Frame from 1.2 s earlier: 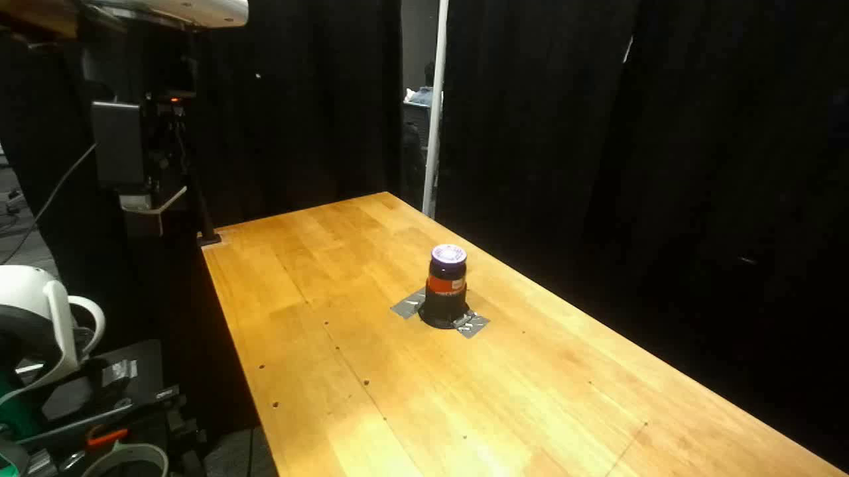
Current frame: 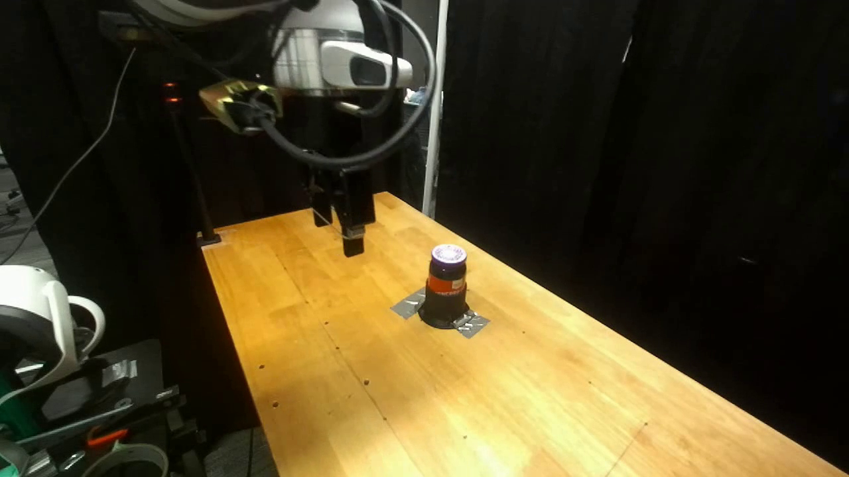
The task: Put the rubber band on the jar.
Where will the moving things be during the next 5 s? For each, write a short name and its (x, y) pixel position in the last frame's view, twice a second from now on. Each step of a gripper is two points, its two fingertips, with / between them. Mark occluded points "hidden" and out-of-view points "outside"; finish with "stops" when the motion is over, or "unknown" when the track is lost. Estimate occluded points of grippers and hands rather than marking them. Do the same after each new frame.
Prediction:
thin rubber band: (338, 223) (397, 226) (433, 237) (456, 243) (454, 253) (445, 260) (441, 264) (438, 268) (439, 275) stops
gripper: (354, 253)/(325, 226) (410, 252)/(380, 224) (450, 262)/(417, 241) (478, 259)/(444, 241) (470, 275)/(435, 257) (461, 281)/(423, 261) (462, 284)/(423, 266) (455, 288)/(417, 269) (451, 292)/(424, 280) (428, 299)/(423, 297) (431, 296)/(425, 293)

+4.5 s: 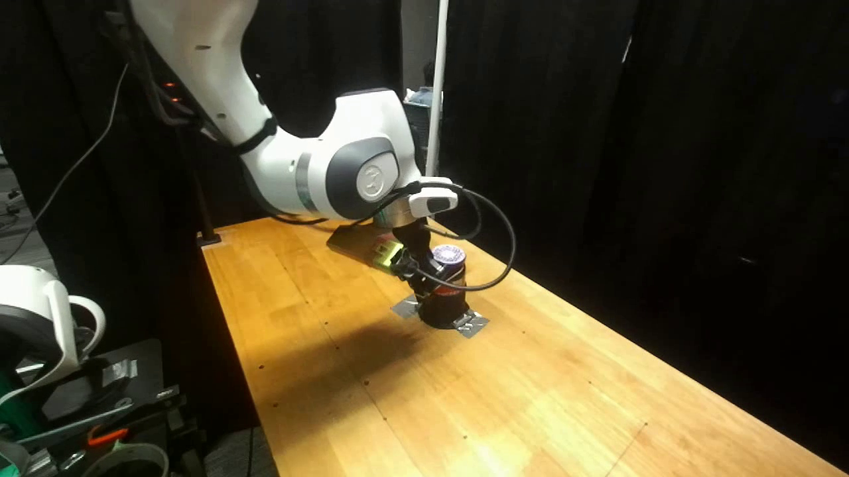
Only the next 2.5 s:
gripper: (427, 300)/(422, 298) (433, 294)/(426, 291) (423, 285)/(417, 282) (420, 288)/(415, 286) (435, 253)/(431, 253) (447, 244)/(444, 243)

